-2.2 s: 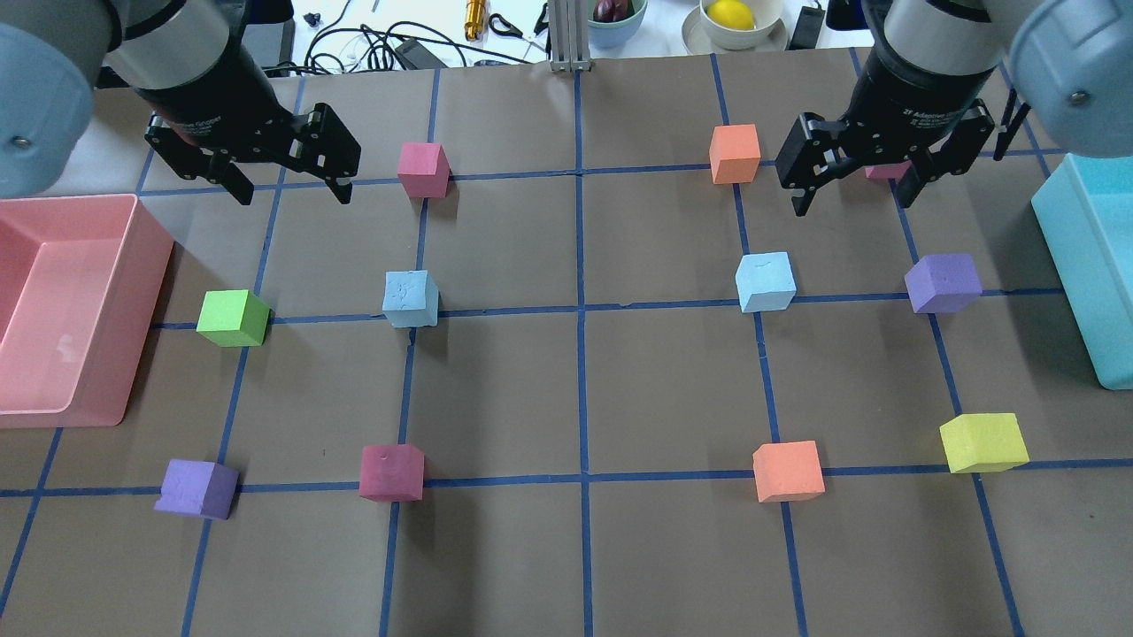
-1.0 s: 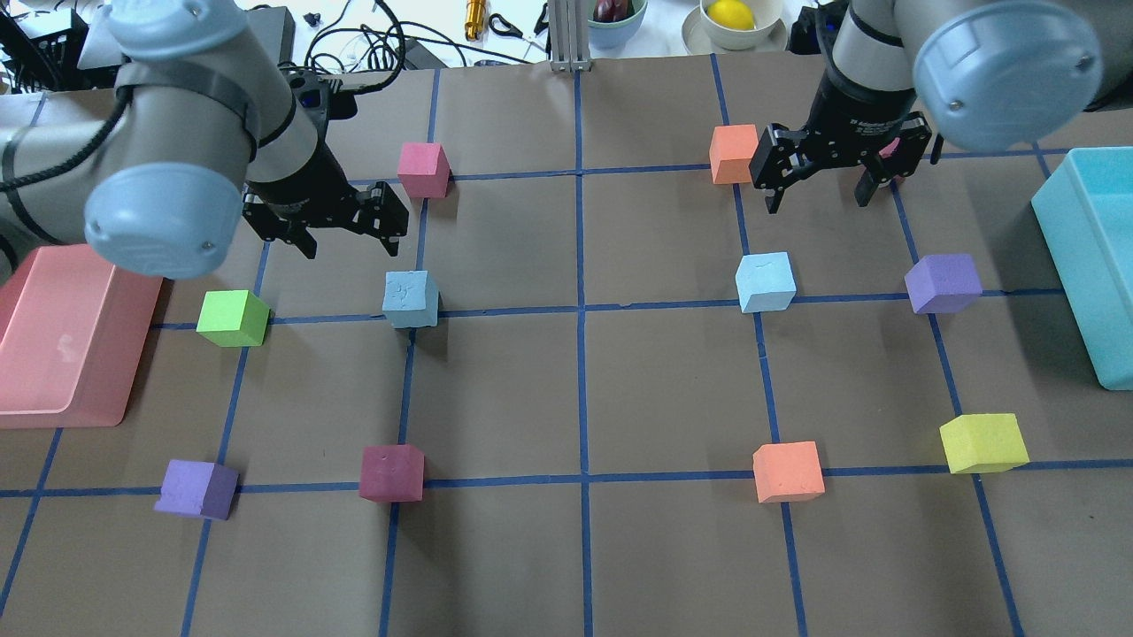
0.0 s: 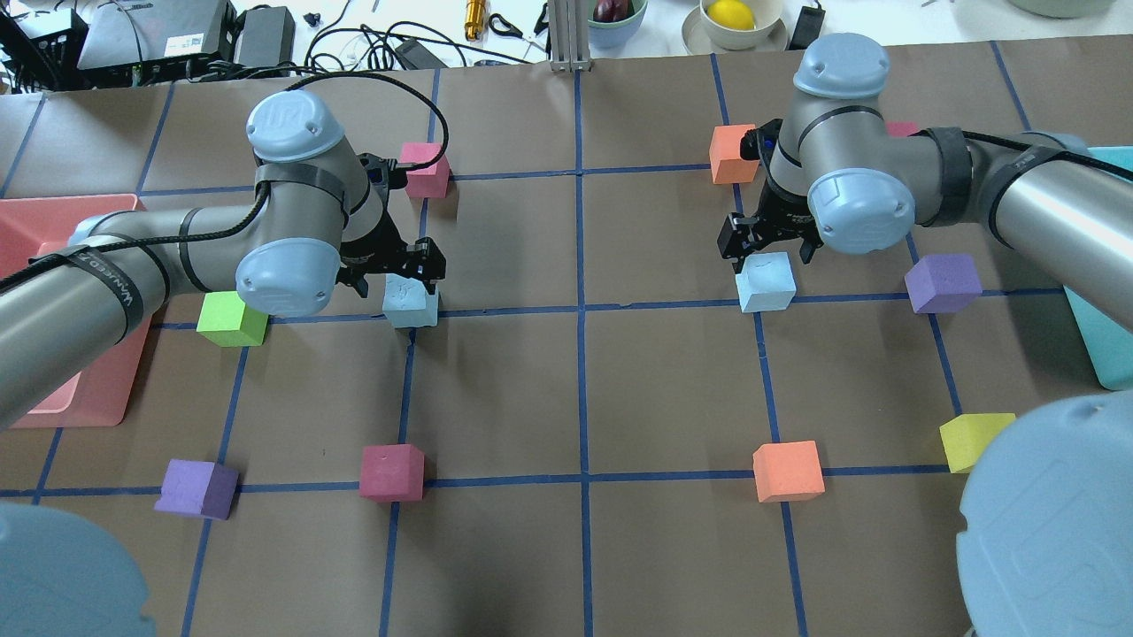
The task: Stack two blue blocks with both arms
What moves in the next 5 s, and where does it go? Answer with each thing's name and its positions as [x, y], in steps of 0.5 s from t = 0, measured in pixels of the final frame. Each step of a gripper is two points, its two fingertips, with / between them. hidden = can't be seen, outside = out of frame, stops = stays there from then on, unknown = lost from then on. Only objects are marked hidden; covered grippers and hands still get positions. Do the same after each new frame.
light blue block: [411, 299] [411, 299] [410, 299] [408, 295] [405, 279] [401, 261] [396, 246] [403, 239] [415, 237] [452, 254] [500, 272]
light blue block: [765, 281] [765, 281] [753, 278] [694, 294] [620, 320] [595, 329] [584, 332] stops
robot's left gripper: [370, 293]/[431, 290] [379, 301]/[438, 299] [386, 304]/[434, 302] [393, 301]/[428, 299] [390, 284]/[425, 282] [386, 265]/[422, 263] [378, 250]/[415, 248] [389, 238]/[428, 238] [399, 240]/[438, 239] [433, 255]/[473, 254] [484, 274]/[524, 272]
robot's right gripper: [740, 267]/[802, 258] [738, 285]/[797, 278] [747, 286]/[785, 282] [664, 294]/[703, 295] [597, 322]/[636, 324] [577, 332]/[616, 333] [566, 342]/[604, 342] [564, 342]/[602, 342] [554, 332]/[616, 332] [586, 278]/[651, 281] [690, 213]/[764, 221]

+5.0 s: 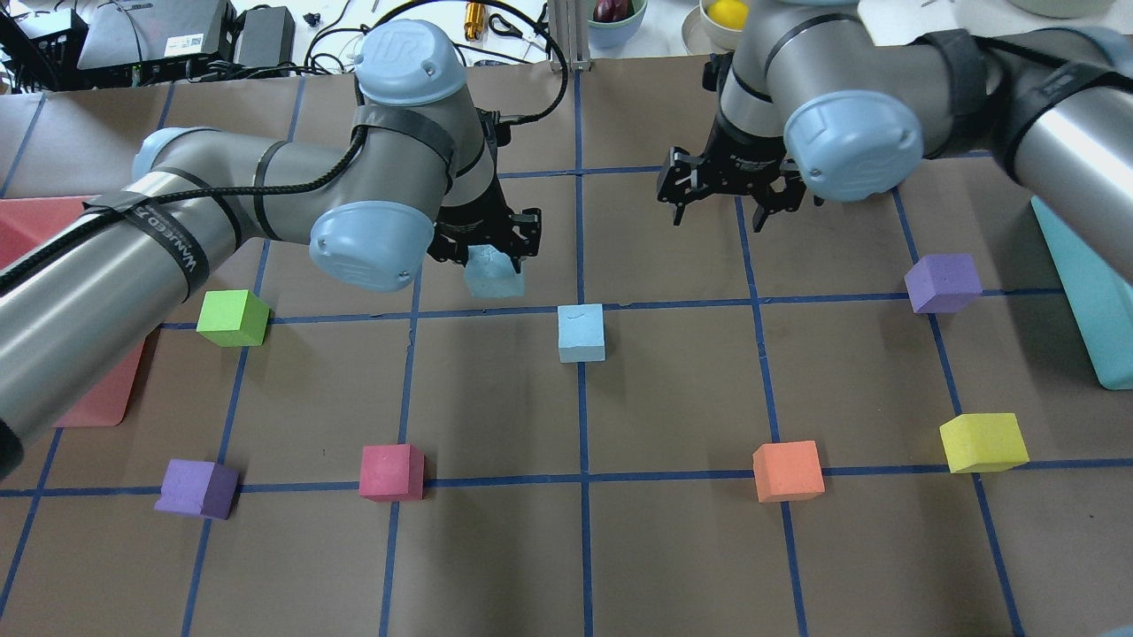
light blue block: [494, 269] [560, 303] [584, 313] stops
robot's left gripper: [476, 271]/[517, 268] [543, 305]/[583, 302] [566, 314]/[605, 311] [565, 313]/[604, 311] [562, 317]/[602, 315] [561, 324]/[601, 322] [544, 299]/[613, 294] [426, 216]/[503, 221] [286, 192]/[369, 199] [268, 190]/[355, 190] [265, 187]/[353, 188]
robot's right gripper: [681, 219]/[754, 225] [772, 195]/[860, 203] [785, 210]/[879, 215] [785, 217]/[880, 221] [786, 217]/[880, 220] [787, 214]/[882, 217] [790, 207]/[886, 210] [791, 199]/[888, 202] stops

